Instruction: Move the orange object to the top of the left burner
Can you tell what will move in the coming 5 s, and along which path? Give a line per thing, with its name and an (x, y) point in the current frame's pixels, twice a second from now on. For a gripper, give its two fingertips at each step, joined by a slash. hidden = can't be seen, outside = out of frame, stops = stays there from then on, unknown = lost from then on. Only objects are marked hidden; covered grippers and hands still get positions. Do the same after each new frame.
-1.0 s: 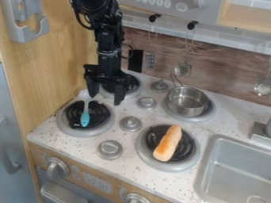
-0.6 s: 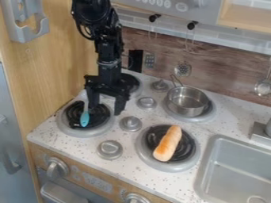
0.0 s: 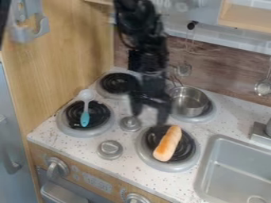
orange bread roll: (168, 143) (168, 143) (167, 144) (159, 137) (135, 104) (126, 93) (121, 92) (122, 89) (127, 84) (131, 80) (131, 79)
black robot gripper: (136, 116)/(160, 125) (157, 136)/(181, 146) (154, 145)/(178, 156) (147, 136)/(168, 147) (127, 103)/(144, 111) (116, 92)/(133, 99) (112, 92)/(129, 98) (113, 89)/(129, 95) (117, 84)/(134, 90) (120, 80)/(137, 86) (119, 81)/(136, 88)

